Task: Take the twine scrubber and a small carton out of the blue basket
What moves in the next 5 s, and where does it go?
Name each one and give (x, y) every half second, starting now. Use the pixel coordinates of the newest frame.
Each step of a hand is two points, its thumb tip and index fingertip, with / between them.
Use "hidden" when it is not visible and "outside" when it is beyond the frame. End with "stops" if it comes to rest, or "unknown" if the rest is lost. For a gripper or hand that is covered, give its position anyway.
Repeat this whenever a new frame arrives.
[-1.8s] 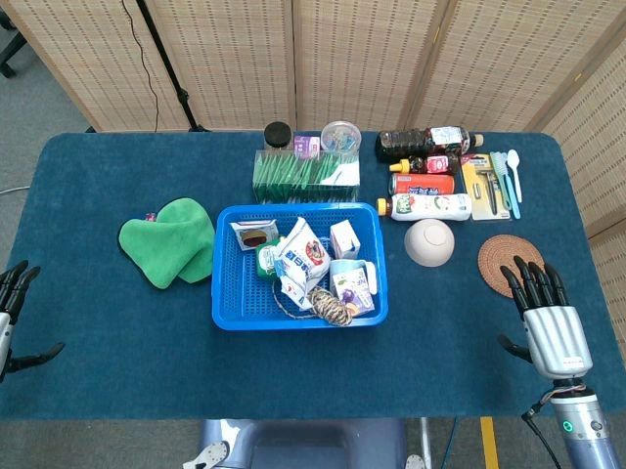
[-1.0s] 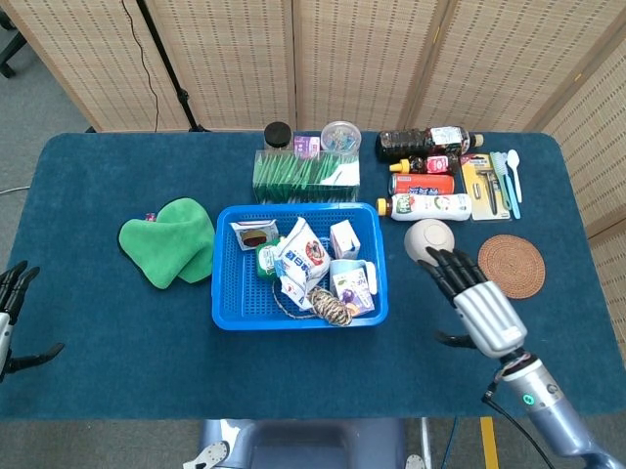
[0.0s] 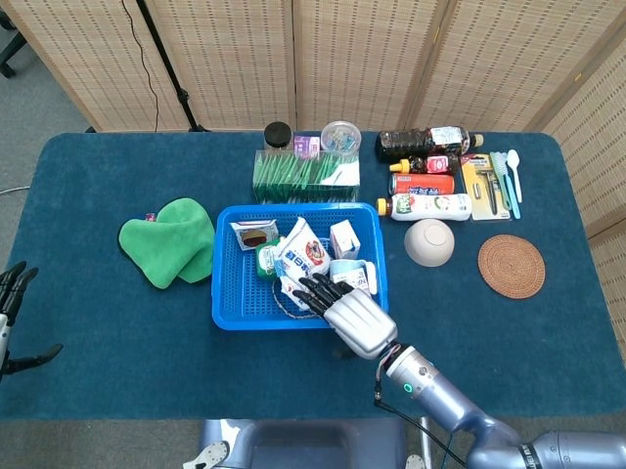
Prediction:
twine bundle: (329, 306) (329, 306) (328, 305) (327, 305) (340, 292) (385, 244) (451, 164) (540, 91) (561, 85) (499, 152) (436, 213)
yellow tub with green lid: (272, 261) (272, 261) (272, 261) (272, 261) (272, 261) (272, 261) (270, 265) (266, 274) stops
left robot hand: (63, 346)/(37, 269) (65, 347)/(42, 271) (65, 347)/(43, 271) (66, 347)/(44, 271) (68, 348)/(47, 271) (68, 349)/(47, 272) (68, 349)/(49, 272) (69, 349)/(50, 272) (71, 350)/(53, 273) stops
right robot hand: (337, 354)/(293, 292) (334, 338)/(299, 286) (335, 323)/(312, 288) (334, 315)/(318, 289) (349, 293)/(333, 266) (401, 243)/(387, 210) (479, 164)/(472, 125) (574, 101)/(572, 61) (593, 91)/(595, 49) (525, 147)/(523, 109) (469, 208)/(466, 155)

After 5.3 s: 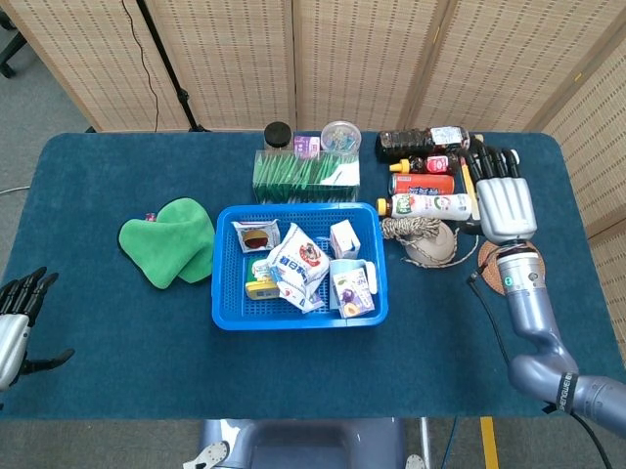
small white carton: (344, 240) (344, 240) (344, 240) (344, 240) (344, 240) (344, 240) (345, 240) (344, 240) (340, 239) (346, 217) (410, 192)
right robot hand: (459, 228)/(460, 150) (416, 252)/(401, 176) (368, 260)/(343, 189) (343, 256)/(322, 192) (343, 258)/(322, 202) (348, 259)/(326, 211) (347, 260)/(329, 218) (351, 257)/(332, 218) (343, 255)/(328, 215) (350, 235)/(338, 193) (412, 211)/(406, 166)

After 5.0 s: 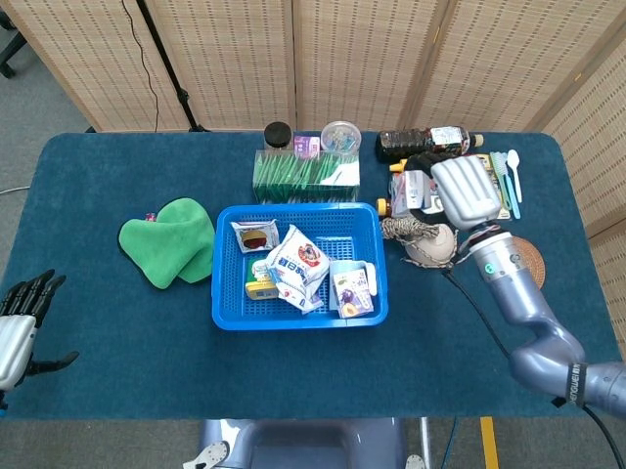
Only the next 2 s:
small white carton: (410, 192) (447, 239) (459, 269) (447, 278) (456, 278)
right robot hand: (412, 211)/(406, 166) (449, 257)/(439, 216) (464, 285)/(452, 244) (466, 292)/(445, 246) (463, 277)/(443, 233)

